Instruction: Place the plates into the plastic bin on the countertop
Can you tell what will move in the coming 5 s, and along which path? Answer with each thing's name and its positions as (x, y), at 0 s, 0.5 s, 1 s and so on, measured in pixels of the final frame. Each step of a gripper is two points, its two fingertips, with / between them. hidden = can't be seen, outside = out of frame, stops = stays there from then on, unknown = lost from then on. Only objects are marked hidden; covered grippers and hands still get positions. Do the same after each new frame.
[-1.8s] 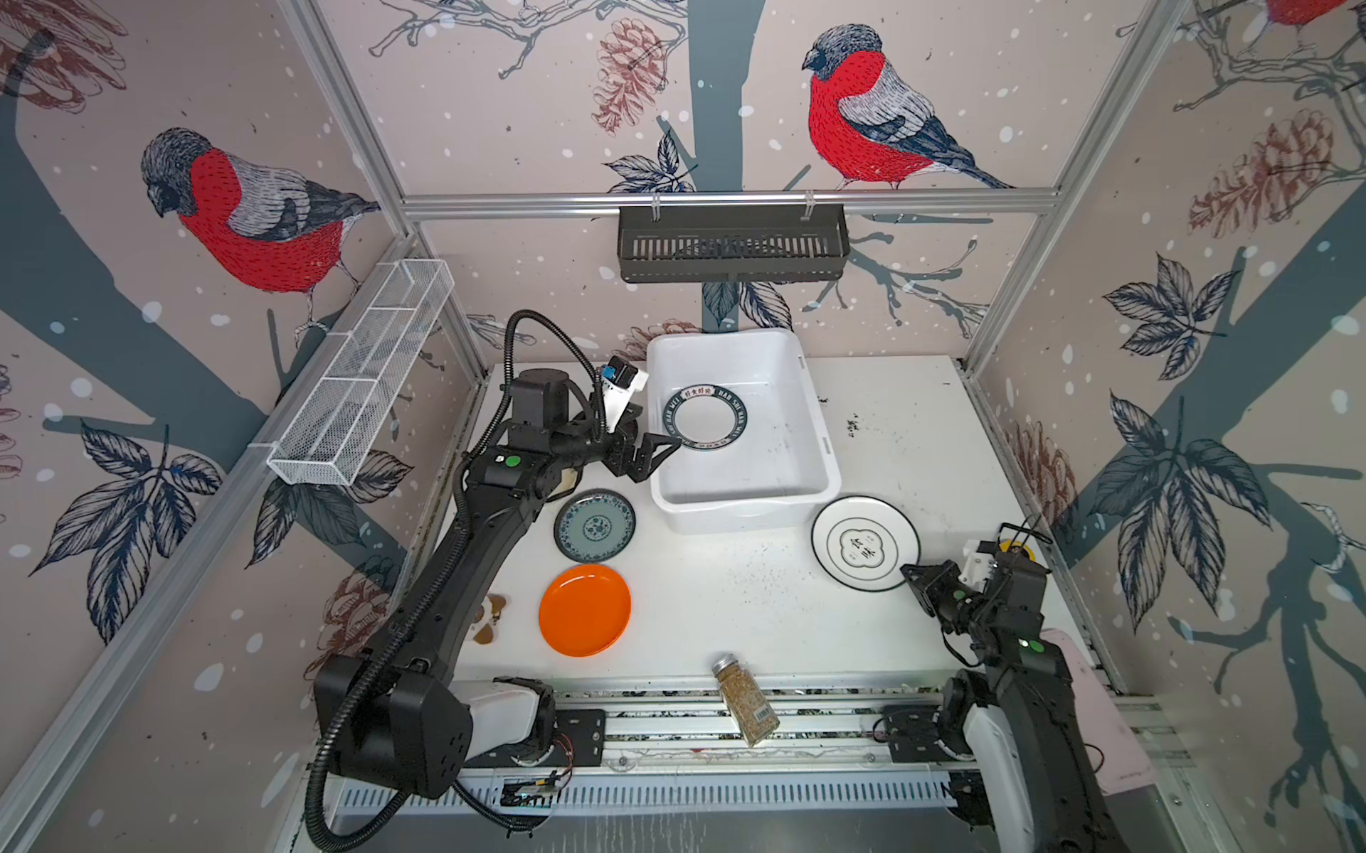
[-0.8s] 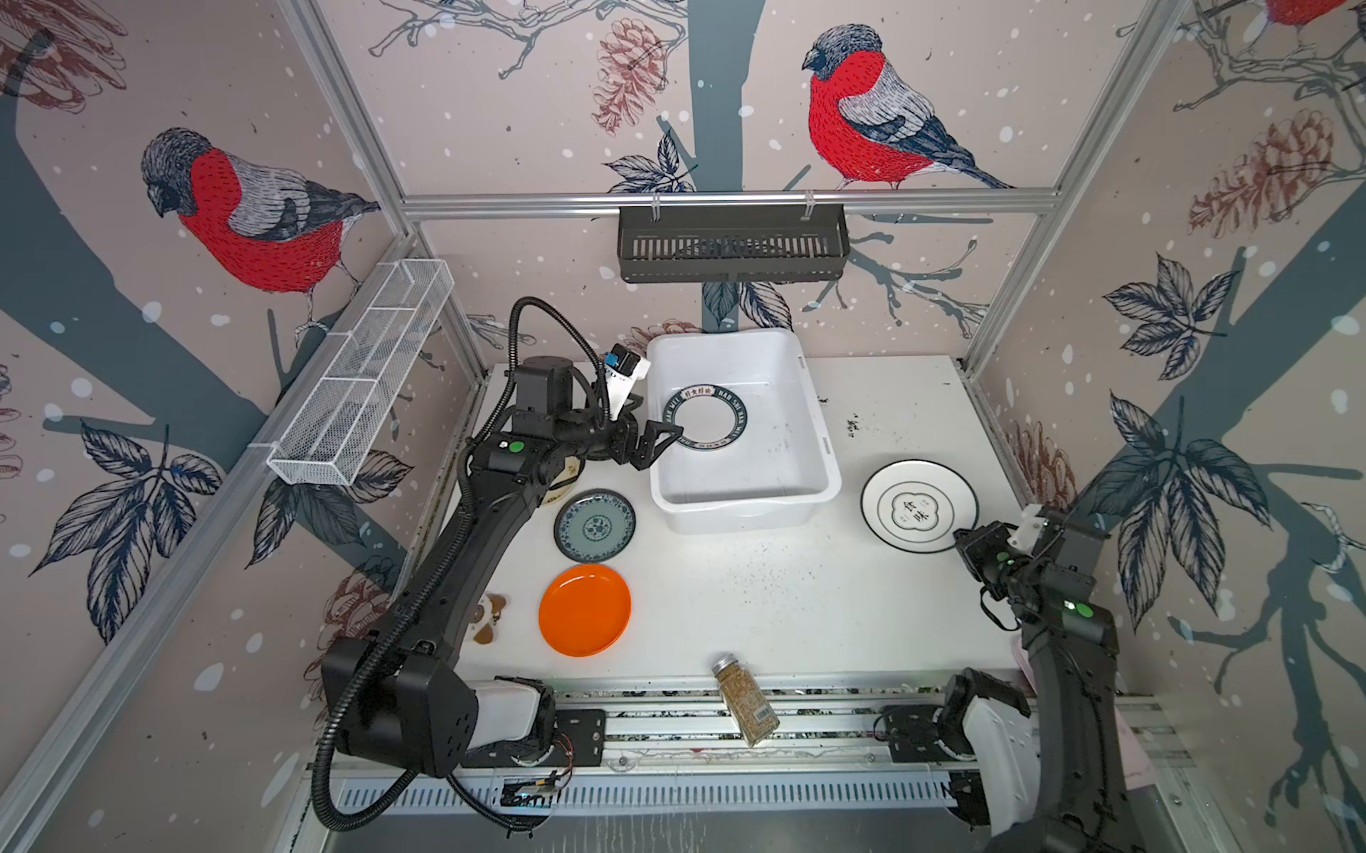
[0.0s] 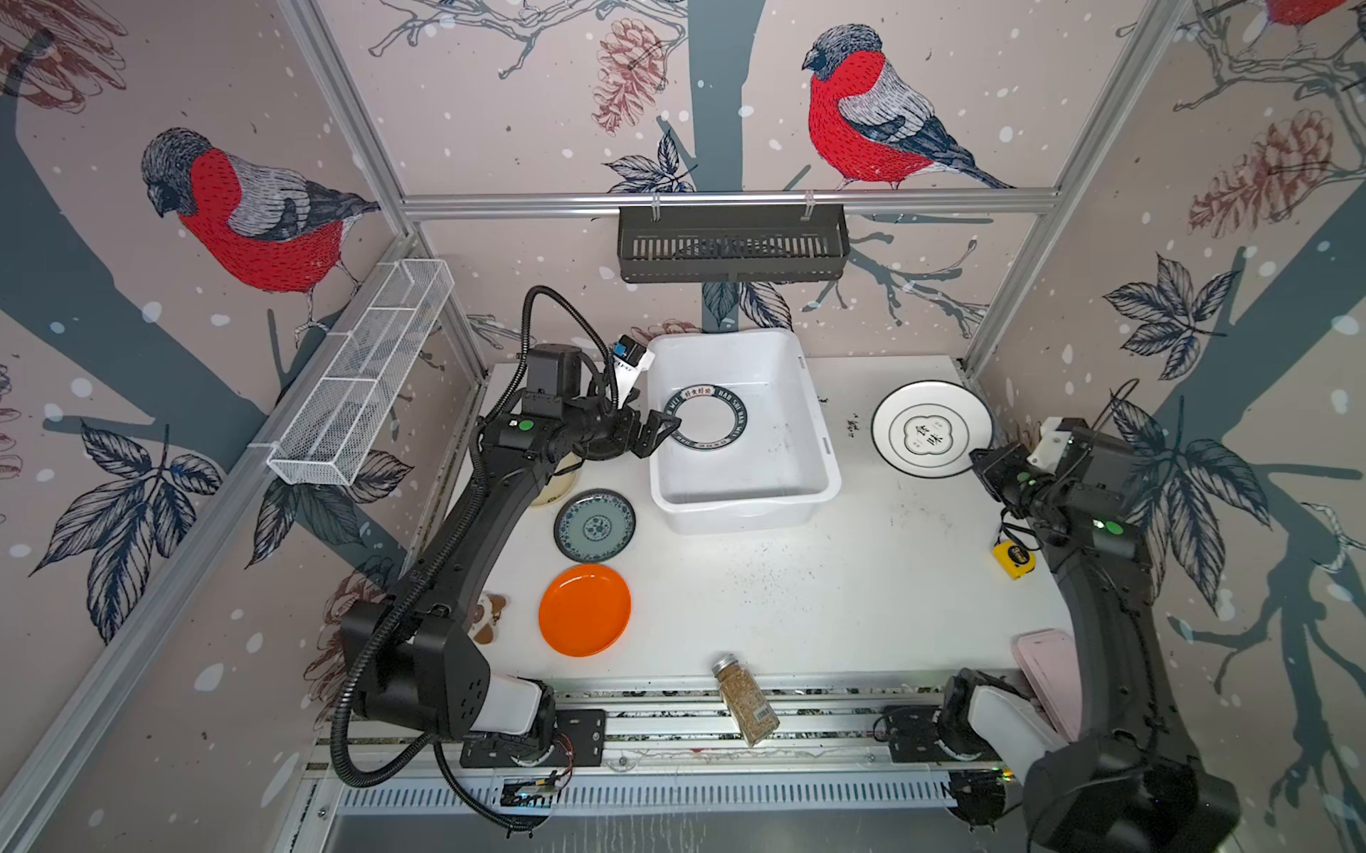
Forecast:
white plate with black rim: (933, 429) (844, 381) (762, 388) (721, 397) (717, 407) (715, 414) stops
robot's left gripper: (639, 393)/(678, 421) (625, 380)/(667, 405) (613, 371)/(656, 391) stops
robot's right gripper: (972, 452)/(973, 453) (886, 386)/(887, 387) (799, 390)/(800, 390) (757, 392)/(758, 393) (750, 403)/(751, 404) (749, 409)/(749, 409) stops

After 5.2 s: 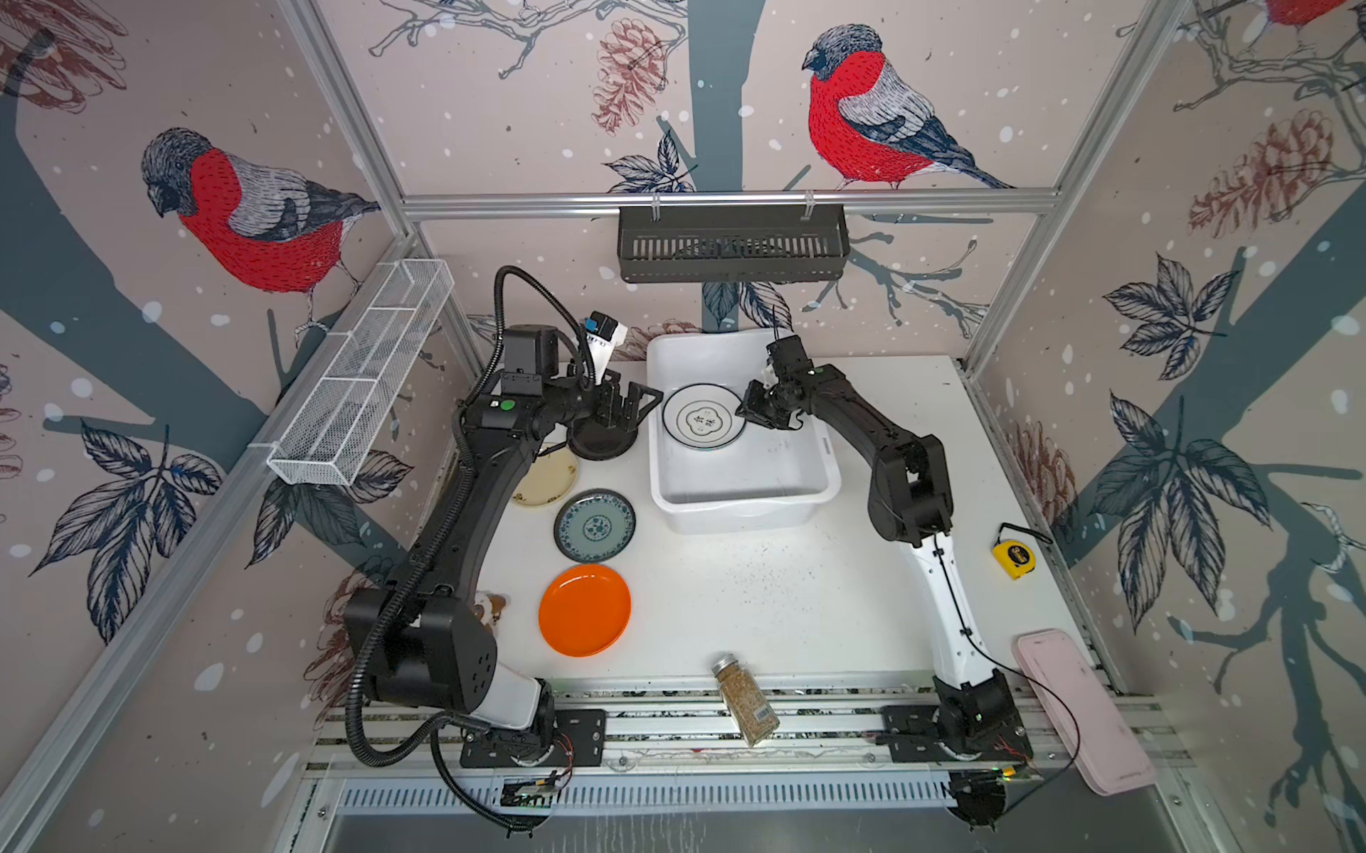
robot's left gripper: (620, 376)/(660, 395) (596, 381)/(640, 393) (565, 404)/(610, 407) (558, 377)/(602, 381) (568, 394)/(605, 399) (558, 429)/(587, 429) (564, 432)/(590, 431) (569, 432)/(591, 429) (579, 431)/(598, 428) stops
robot's right gripper: (738, 409)/(748, 415) (742, 383)/(753, 388) (756, 391)/(765, 394) (771, 419)/(780, 420) (777, 437)/(785, 439) (773, 439)/(779, 442) stops

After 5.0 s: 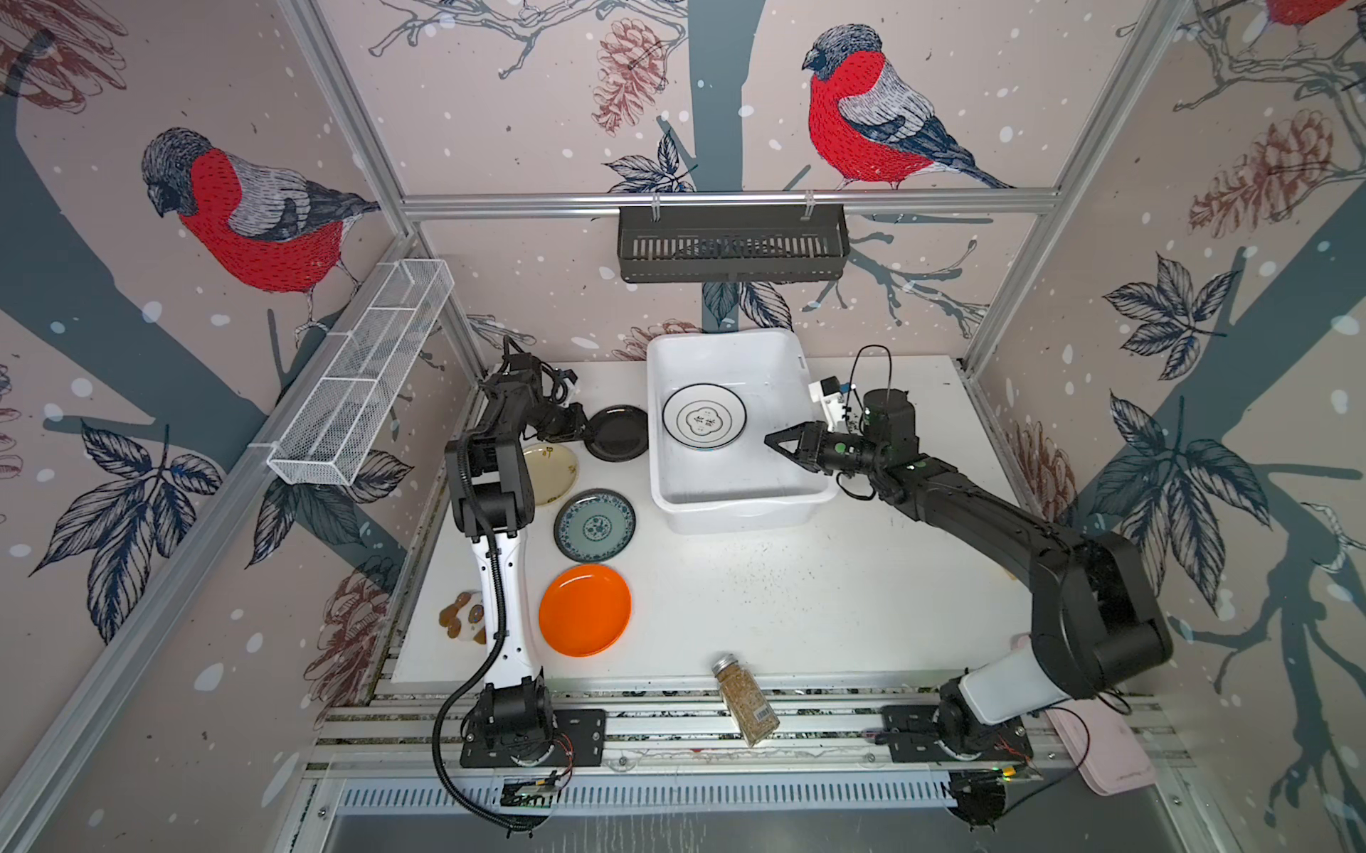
black plate: (617, 433) (623, 437) (617, 424) (612, 397) (607, 370) (632, 361) (703, 378) (747, 437) (745, 461) (749, 473) (750, 480)
robot's left gripper: (587, 436)/(595, 434) (593, 433)/(596, 432) (588, 417)/(590, 416) (577, 388)/(579, 387) (569, 361)/(571, 361) (587, 336)/(589, 336) (664, 350)/(666, 351) (717, 409)/(719, 410) (720, 435)/(722, 436) (726, 450)/(728, 451) (729, 456)/(730, 457)
robot's right gripper: (767, 437)/(771, 440) (766, 437)/(769, 440) (766, 434)/(769, 437) (765, 433)/(768, 436) (764, 430)/(767, 432) (771, 419)/(775, 422) (838, 397)/(841, 400) (860, 403)/(864, 406) (859, 406)/(863, 410) (854, 411)/(859, 415) (846, 416)/(851, 419)

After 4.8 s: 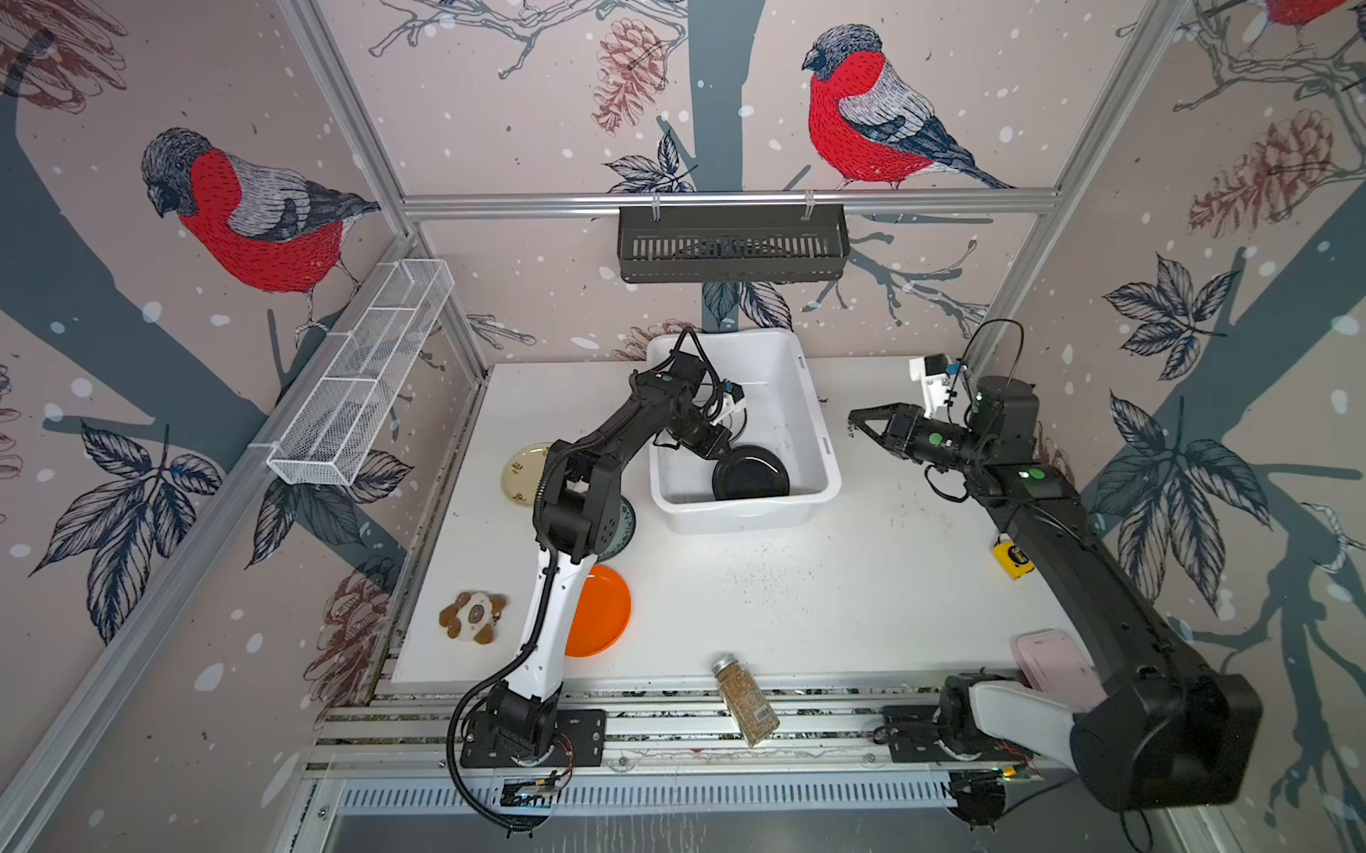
robot's left gripper: (728, 455)/(730, 456) (729, 457)/(731, 458) (731, 460)/(733, 461) (726, 462)/(730, 465) (723, 458)/(732, 465) (722, 444)/(737, 455) (717, 418)/(740, 436) (627, 406)/(663, 427) (511, 467)/(553, 477) (488, 496)/(532, 497) (490, 500)/(531, 497)
robot's right gripper: (850, 415)/(854, 418) (843, 417)/(848, 420) (840, 418)/(845, 421) (839, 419)/(843, 422) (836, 419)/(840, 422) (836, 418)/(840, 421) (839, 418)/(843, 421) (827, 420)/(831, 422) (817, 427)/(821, 429) stops

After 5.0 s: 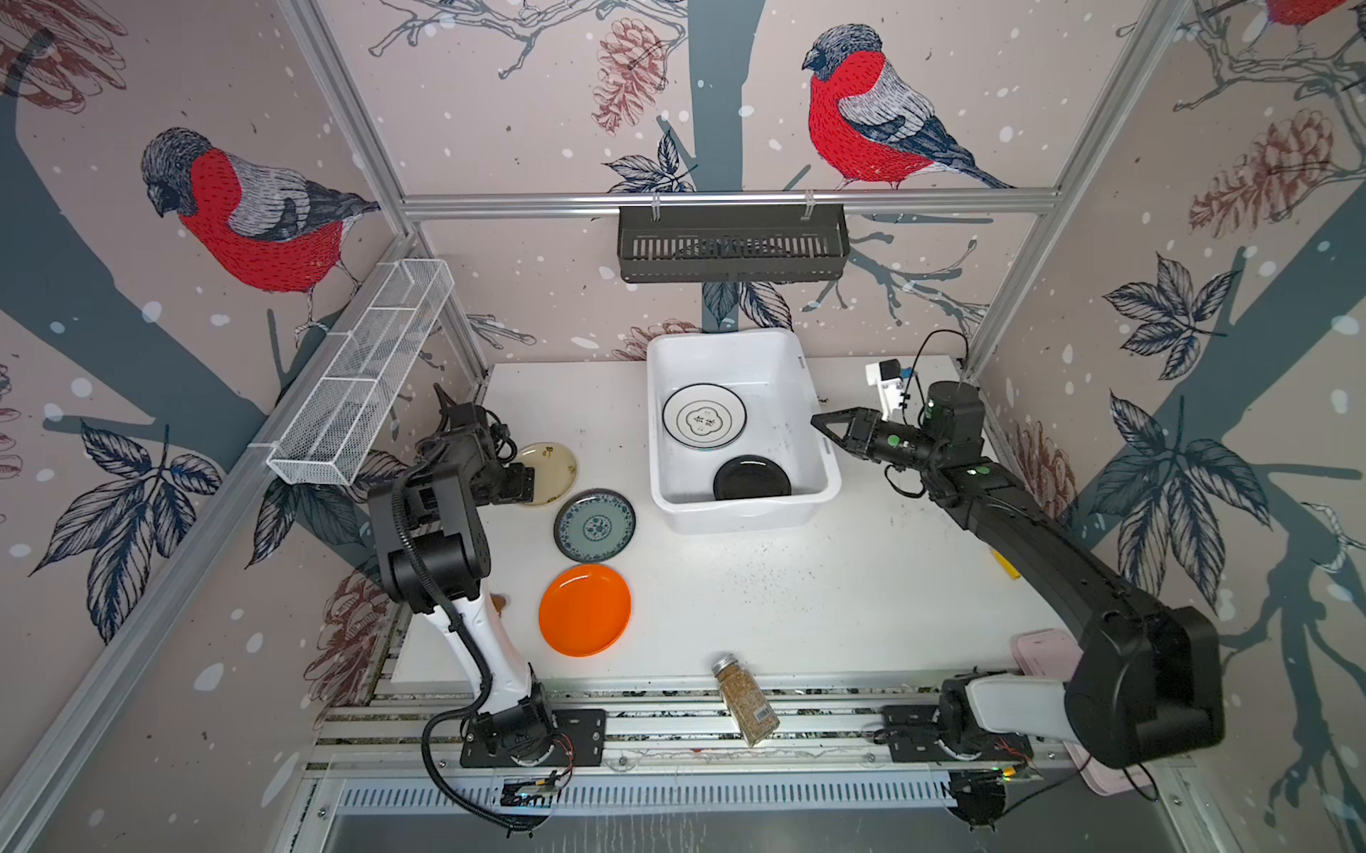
cream plate: (540, 473) (542, 471) (569, 462) (574, 461) (574, 461) (577, 460) (581, 459) (585, 458) (588, 458) (592, 457) (589, 443)
robot's left gripper: (490, 500)/(531, 497) (507, 483)/(542, 477) (541, 458)/(574, 454) (542, 455)/(572, 449) (534, 469)/(554, 464) (545, 467)/(557, 463) (551, 463)/(560, 459) (554, 461)/(559, 459) (556, 462)/(562, 459) (561, 461)/(563, 459) (556, 449)/(558, 448)

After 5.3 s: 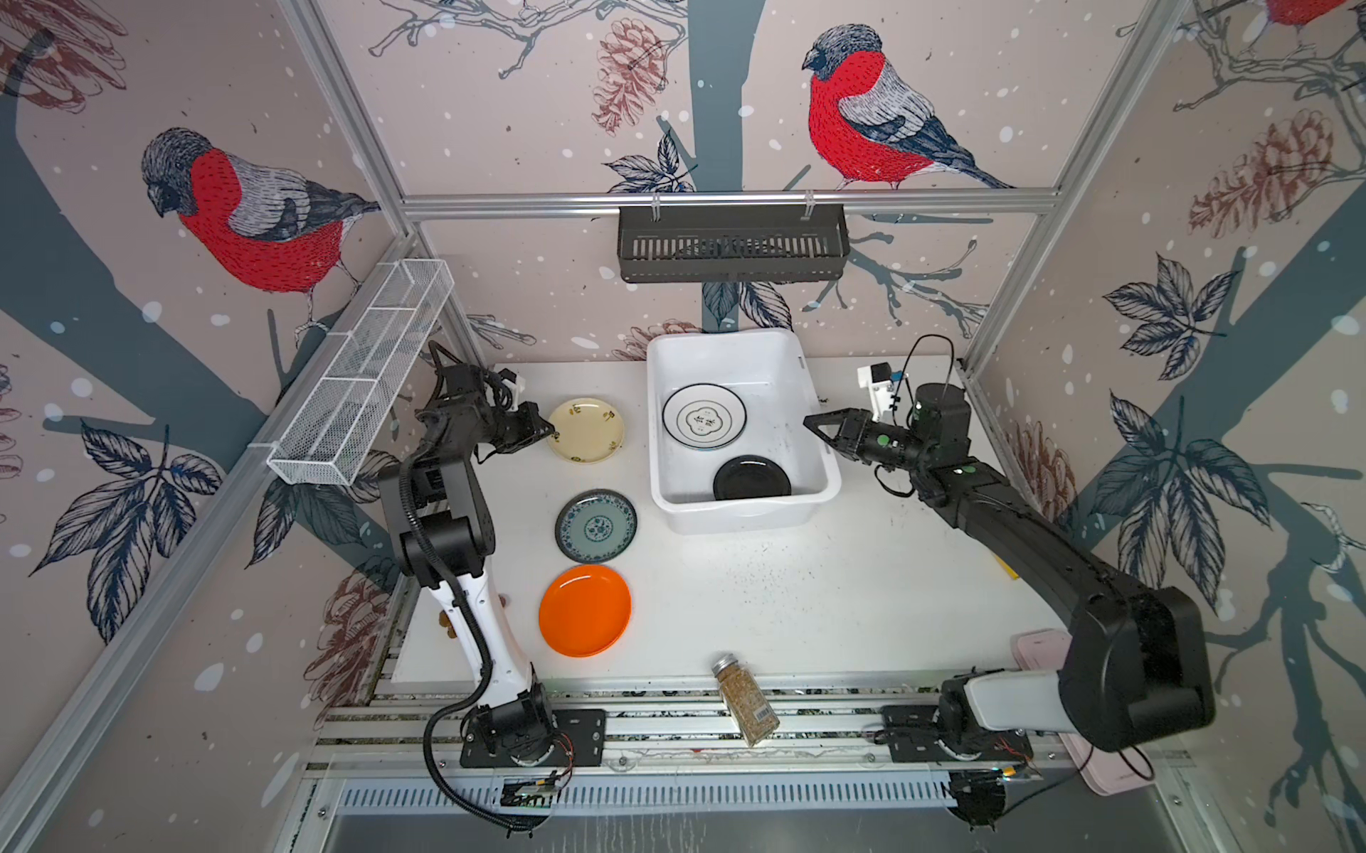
cream plate: (585, 429) (587, 397) (634, 390) (682, 383) (729, 410) (759, 438) (763, 456) (766, 473) stops
robot's left gripper: (552, 430)/(554, 428) (551, 395)/(553, 394) (569, 365)/(571, 364) (635, 360)/(638, 361) (710, 397)/(712, 397) (727, 419)/(729, 420) (731, 443)/(733, 444) (741, 453)/(743, 454) stops
robot's right gripper: (806, 420)/(809, 423) (803, 418)/(807, 421) (803, 414)/(806, 417) (808, 403)/(812, 404) (830, 415)/(835, 416) (834, 421)/(839, 423) stops

